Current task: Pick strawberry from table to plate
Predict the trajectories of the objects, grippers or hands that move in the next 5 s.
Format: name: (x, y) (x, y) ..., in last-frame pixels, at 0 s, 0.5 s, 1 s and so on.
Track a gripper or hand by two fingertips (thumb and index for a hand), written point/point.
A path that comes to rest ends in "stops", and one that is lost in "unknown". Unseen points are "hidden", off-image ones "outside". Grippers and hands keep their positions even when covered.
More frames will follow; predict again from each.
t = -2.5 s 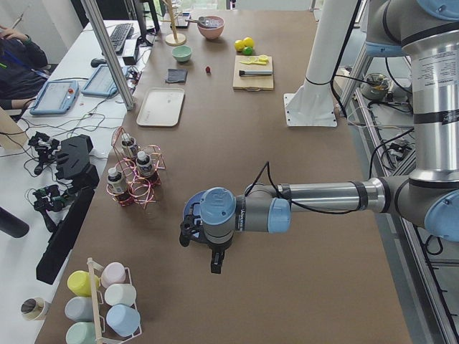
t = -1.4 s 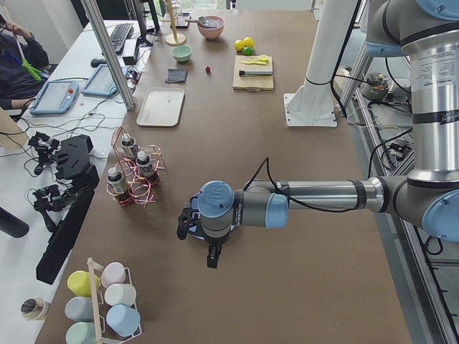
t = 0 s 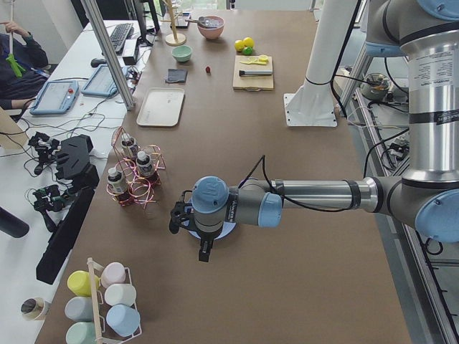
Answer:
reacher tool with green handle: (11, 37) (9, 39) (9, 40) (10, 40) (9, 42) (8, 44) (8, 43) (10, 41) (12, 38) (12, 33) (10, 27)
hand on the left: outside outside outside outside outside outside outside outside (95, 57)/(103, 59) (88, 59)/(96, 62) (78, 62)/(85, 65)
robot's left gripper: (205, 255)/(211, 229) (197, 243)/(201, 216) (188, 234)/(192, 208) (180, 230)/(186, 204) (175, 226)/(184, 202) (178, 237)/(186, 214) (185, 253)/(193, 232) (193, 255)/(201, 235) (199, 252)/(206, 233) (201, 247)/(207, 232) (206, 234)/(206, 233)
robot's right gripper: (232, 9)/(230, 3) (227, 8)/(224, 2) (224, 7)/(221, 2) (224, 7)/(221, 1) (220, 8)/(216, 3) (215, 23)/(213, 17) (214, 39)/(212, 33) (215, 45)/(213, 39) (217, 48)/(214, 41) stops

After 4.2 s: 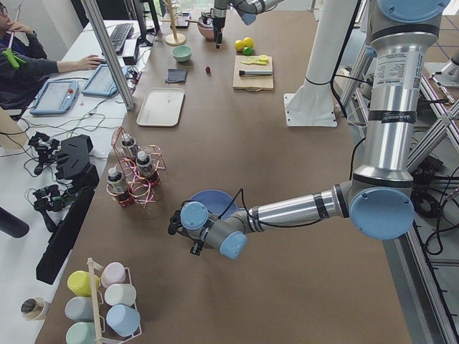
blue plate: (211, 214) (213, 211) (215, 197) (215, 164) (215, 130) (220, 109) (224, 102) (222, 101) (217, 104) (213, 108) (212, 108)
reacher tool with green handle: (13, 37) (11, 31) (10, 28) (9, 30) stops
hand on the left: (95, 57)/(103, 59) (84, 60)/(92, 63) (77, 62)/(85, 65) (77, 63)/(84, 65) (77, 63)/(84, 65) (77, 63)/(84, 65) (77, 63)/(84, 65) (77, 63)/(84, 65) (77, 63)/(84, 65) (77, 63)/(84, 65) outside
hand on the right: (12, 27)/(8, 24) (9, 29)/(4, 28) (6, 30)/(1, 32) stops
robot's left gripper: (200, 250)/(206, 233) (203, 244)/(207, 234) (205, 225)/(205, 224) (205, 184)/(205, 183) (209, 148)/(209, 147) (221, 123)/(221, 123) (228, 117)/(228, 116) (219, 119)/(219, 118) (214, 127)/(214, 121) (213, 128)/(214, 114) (213, 128)/(214, 113)
robot's right gripper: (217, 49)/(214, 42) (217, 51)/(214, 44) (216, 51)/(214, 44) (216, 51)/(214, 45) (208, 56)/(208, 50) (203, 63)/(204, 56) (205, 65)/(206, 58) (206, 67)/(207, 60) (207, 68)/(208, 61) (208, 71)/(209, 65) (207, 73)/(207, 67)

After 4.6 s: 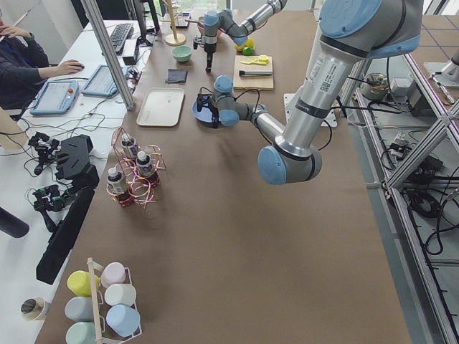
red strawberry: (208, 70) hidden hidden hidden hidden hidden hidden hidden hidden (212, 110) (212, 110)
robot's left gripper: (213, 128)/(214, 114) (213, 127)/(214, 113) (206, 128)/(207, 113) (183, 157)/(188, 140) (162, 204)/(172, 184) (161, 236)/(174, 213) (169, 251)/(181, 226) stops
robot's right gripper: (208, 71)/(209, 66) (206, 73)/(207, 67) (207, 72)/(207, 69) (204, 74)/(204, 71) (204, 85)/(205, 82) (210, 98)/(211, 95) (209, 105)/(210, 102) (211, 109)/(212, 106) (213, 111)/(214, 108) (212, 112)/(214, 106) (204, 104)/(207, 95)

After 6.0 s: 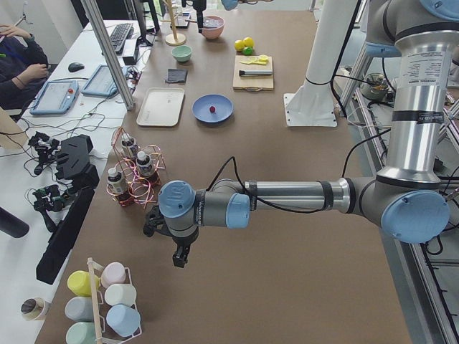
reacher tool with green handle: (9, 34) (8, 35) (7, 36) (10, 37) (11, 37) (11, 37) (12, 37) (16, 38) (19, 39) (22, 41) (22, 42)
hand on the left: (45, 65)/(48, 70) (23, 68)/(25, 72) (2, 71)/(4, 75) (8, 70)/(13, 75) (13, 71)/(20, 76) (17, 72)/(23, 77) (20, 74)/(26, 78) (24, 77)/(32, 79) (28, 79)/(37, 80) (29, 81)/(39, 81) (24, 79)/(34, 82)
hand on the right: (6, 29)/(0, 31) (6, 30)/(0, 30) (6, 30)/(0, 29) (6, 29)/(0, 27) (7, 27)/(2, 23) (9, 24)/(7, 17) (11, 21)/(10, 12) (14, 22)/(12, 15) (16, 22)/(13, 17) stops
robot's left gripper: (184, 261)/(193, 235) (185, 262)/(194, 235) (192, 267)/(200, 240) (193, 267)/(201, 240) (193, 267)/(201, 240) (196, 269)/(204, 242) (197, 269)/(204, 242) (200, 268)/(208, 241) (202, 268)/(209, 242) (203, 269)/(210, 242) (209, 274)/(215, 246)
robot's right gripper: (200, 34)/(199, 26) (214, 11)/(210, 3) (231, 4)/outside (233, 3)/outside (233, 4)/outside (233, 5)/outside stops

